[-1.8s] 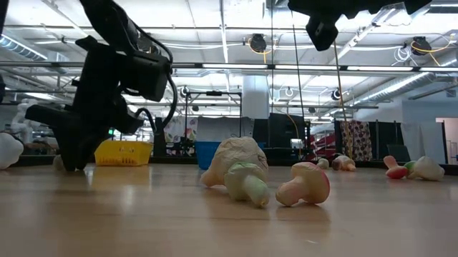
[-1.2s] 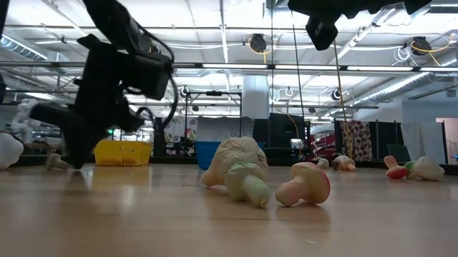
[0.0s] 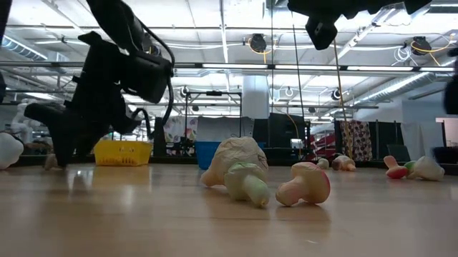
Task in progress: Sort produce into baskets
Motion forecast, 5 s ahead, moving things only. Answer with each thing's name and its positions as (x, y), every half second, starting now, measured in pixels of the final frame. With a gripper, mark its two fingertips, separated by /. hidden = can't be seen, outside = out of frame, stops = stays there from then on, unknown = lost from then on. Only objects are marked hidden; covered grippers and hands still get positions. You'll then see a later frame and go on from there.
small beige toy mushroom: (55, 162) (55, 162) (63, 162) (117, 137) (180, 119) (220, 116) hidden hidden hidden hidden hidden
robot's left gripper: (77, 161)/(60, 165) (69, 167)/(51, 171) (59, 168)/(58, 169) (111, 147)/(109, 147) (215, 109)/(215, 109) (224, 114)/(225, 116) (221, 102)/(222, 104) (204, 98)/(200, 94) (219, 115)/(219, 115) (222, 151)/(223, 153) (220, 163)/(220, 166)
robot's right gripper: (288, 3)/(287, 5) (288, 3)/(287, 5) (288, 3)/(287, 5) (288, 3)/(287, 5) (288, 3)/(287, 5) (288, 4)/(287, 6) (288, 5)/(288, 7) (287, 13)/(287, 15) (276, 28)/(276, 30) (272, 27)/(271, 29) (273, 30)/(272, 31)

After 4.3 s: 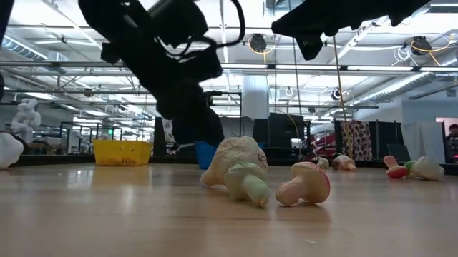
small pink toy mushroom: hidden hidden hidden hidden (219, 137) (214, 128) hidden hidden hidden hidden hidden
robot's left gripper: (221, 144)/(221, 146) (220, 160)/(221, 163) (222, 161)/(223, 164) (222, 162)/(222, 163) (220, 132)/(220, 133) (214, 123)/(215, 123) (212, 124)/(214, 125) (211, 106)/(214, 107) (193, 62)/(189, 55) (122, 15)/(105, 1) (228, 53)/(217, 47)

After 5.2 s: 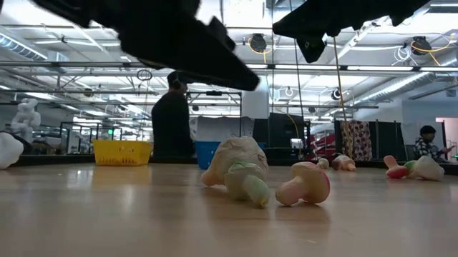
red-capped toy mushroom: (304, 183) (304, 183) (304, 183) (304, 183) (304, 183) (302, 183) (301, 183) (272, 110) (238, 83) hidden hidden
robot's left gripper: (255, 84)/(243, 77) (318, 95)/(314, 87) (321, 134)/(313, 137) (319, 137)/(305, 146) (329, 148)/(307, 163) (326, 186)/(303, 200) (322, 187)/(307, 197) (315, 108)/(309, 108) (233, 84)/(230, 84) (230, 117)/(231, 116) (226, 121)/(229, 121)
robot's right gripper: (272, 28)/(272, 30) (276, 31)/(276, 33) (291, 24)/(291, 27) (295, 22)/(294, 24) (291, 35)/(290, 37) (288, 39)/(288, 41) (289, 39)/(288, 41) (289, 39)/(288, 41) (289, 40)/(289, 42) (290, 41)/(289, 43) (296, 78)/(296, 79)

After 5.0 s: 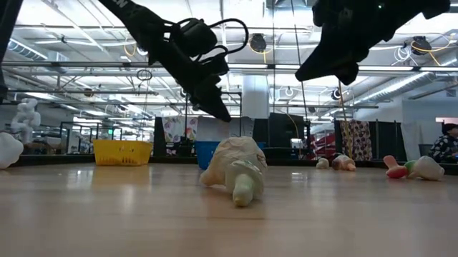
robot's left gripper: (226, 121)/(229, 121) (230, 108)/(234, 108) (157, 62)/(150, 54) (90, 77)/(79, 69) (31, 124)/(11, 116) (191, 65)/(181, 49) (309, 63)/(307, 43) outside outside outside outside
robot's right gripper: (296, 78)/(296, 79) (296, 78)/(296, 79) (302, 83)/(303, 84) (299, 80)/(299, 81) (286, 74)/(287, 75) (303, 87)/(303, 88) (339, 92)/(340, 92) (346, 95)/(346, 95) (345, 94)/(345, 94) (343, 93)/(343, 93) (339, 90)/(339, 90)

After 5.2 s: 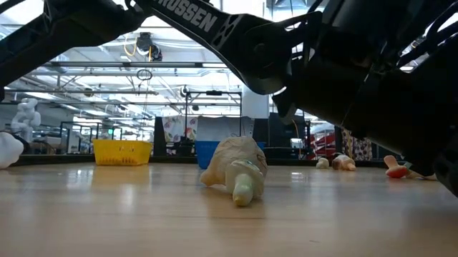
small pale toy vegetable: hidden hidden (421, 124) (281, 94) (224, 100) hidden hidden hidden hidden hidden hidden
robot's left gripper: outside outside (406, 126)/(412, 126) (231, 85)/(226, 87) (221, 101)/(222, 100) (223, 115)/(223, 114) (221, 107)/(222, 108) (288, 111)/(294, 112) (344, 133)/(353, 138) (348, 146)/(359, 153) (342, 161)/(353, 166)
robot's right gripper: (339, 90)/(339, 90) (339, 90)/(339, 90) (340, 91)/(341, 91) (340, 92)/(341, 92) (343, 106)/(343, 106) (342, 118)/(343, 118) (345, 131)/(345, 131) (368, 105)/(368, 105) (366, 98)/(366, 98) (360, 93)/(360, 93) (350, 93)/(350, 93)

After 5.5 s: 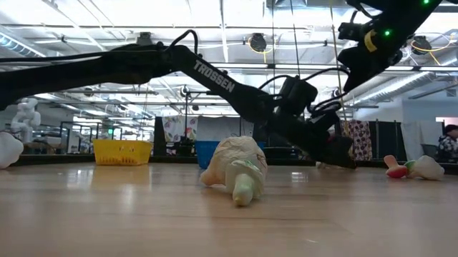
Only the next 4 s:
robot's left gripper: (345, 163)/(357, 166) (350, 164)/(361, 166) (351, 162)/(361, 163) (350, 158)/(357, 159) (349, 158)/(357, 158) (354, 161)/(362, 161) stops
robot's right gripper: (344, 92)/(344, 92) (341, 90)/(341, 90) (341, 90)/(341, 90) (341, 90)/(341, 90) (341, 90)/(341, 90) (341, 90)/(341, 90) (341, 93)/(341, 93) (335, 89)/(335, 89) (335, 89)/(335, 89)

